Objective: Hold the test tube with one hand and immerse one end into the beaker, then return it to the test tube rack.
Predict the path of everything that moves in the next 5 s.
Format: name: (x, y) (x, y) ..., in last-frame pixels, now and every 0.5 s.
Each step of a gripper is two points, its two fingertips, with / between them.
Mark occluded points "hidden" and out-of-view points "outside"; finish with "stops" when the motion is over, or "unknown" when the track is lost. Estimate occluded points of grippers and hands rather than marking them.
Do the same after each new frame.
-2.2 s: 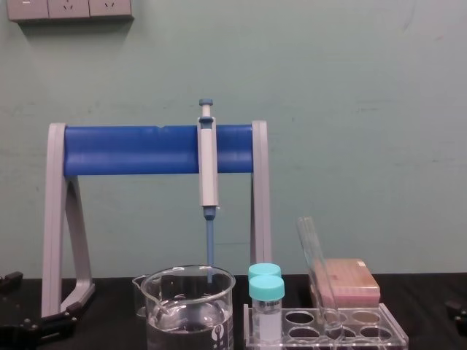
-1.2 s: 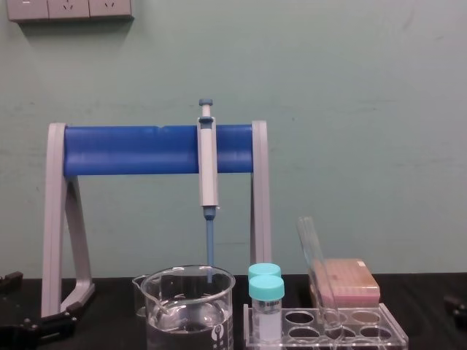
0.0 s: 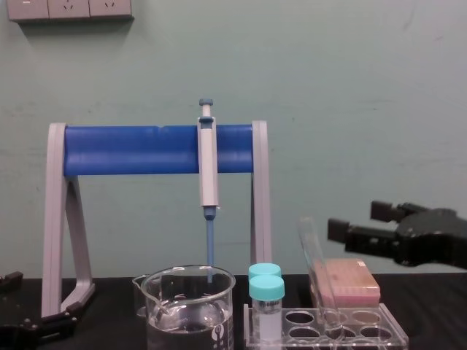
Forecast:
glass test tube: (323, 292) (323, 292) (323, 292) (323, 292) (324, 291) (325, 291) (328, 289) (333, 274) (354, 207) (375, 154) (389, 163)
right gripper: (331, 230)/(374, 211) (302, 260)/(343, 236) (285, 266)/(326, 243) (278, 265)/(319, 243) (281, 263)/(316, 244) (290, 257)/(309, 247) (294, 256)/(306, 249) (301, 230)/(314, 223) (326, 159)/(341, 154) (351, 104)/(368, 101) (365, 112)/(381, 109)

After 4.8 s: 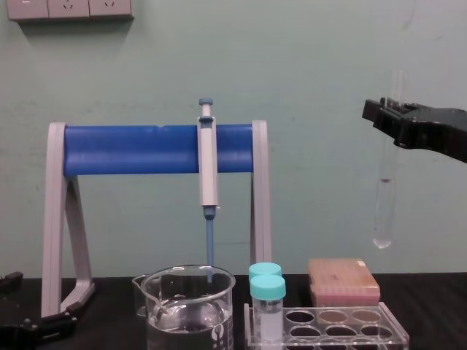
glass test tube: (390, 160) (387, 167) (385, 172) (385, 177) (337, 161) (260, 142) (205, 176) (198, 224) (196, 250) (197, 255) (198, 259)
right gripper: (366, 109)/(382, 106) (363, 117)/(379, 113) (360, 121)/(376, 117) (360, 127)/(376, 123) (313, 111)/(328, 107) (235, 88)/(250, 85) (177, 121)/(191, 117) (169, 170)/(183, 166) (165, 196)/(179, 192) (165, 204)/(179, 199) (166, 209)/(180, 203)

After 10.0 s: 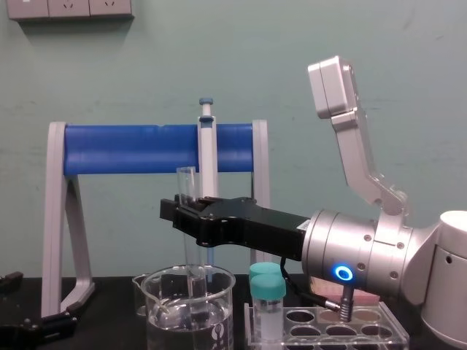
glass test tube: (194, 260) (194, 259) (195, 260) (195, 260) (195, 260) (194, 211) (239, 128) (314, 128) (348, 186) (346, 228) (341, 250)
right gripper: (163, 209)/(177, 203) (163, 208)/(177, 203) (163, 209)/(177, 203) (163, 209)/(177, 203) (163, 209)/(177, 203) (164, 158)/(180, 154) (214, 74)/(230, 71) (290, 75)/(306, 72) (323, 133)/(338, 129) (319, 176)/(334, 171) (313, 198)/(327, 192)

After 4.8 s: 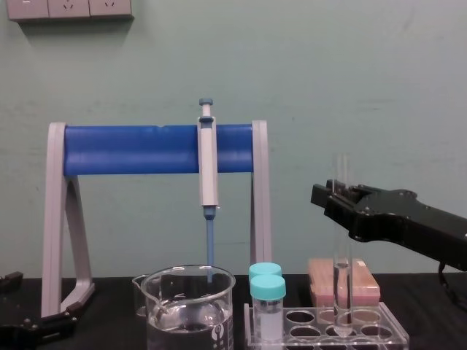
glass test tube: (342, 246) (339, 255) (337, 264) (333, 273) (333, 281) (332, 286) (331, 288) (328, 290) (324, 292) stops
right gripper: (314, 194)/(328, 188) (311, 204)/(325, 199) (308, 215)/(322, 209) (304, 226)/(318, 220) (303, 239)/(317, 232) (302, 247)/(315, 240) (301, 249)/(314, 243) (295, 252)/(319, 241) (289, 254)/(327, 237) (315, 247)/(360, 229) (377, 253)/(424, 236)

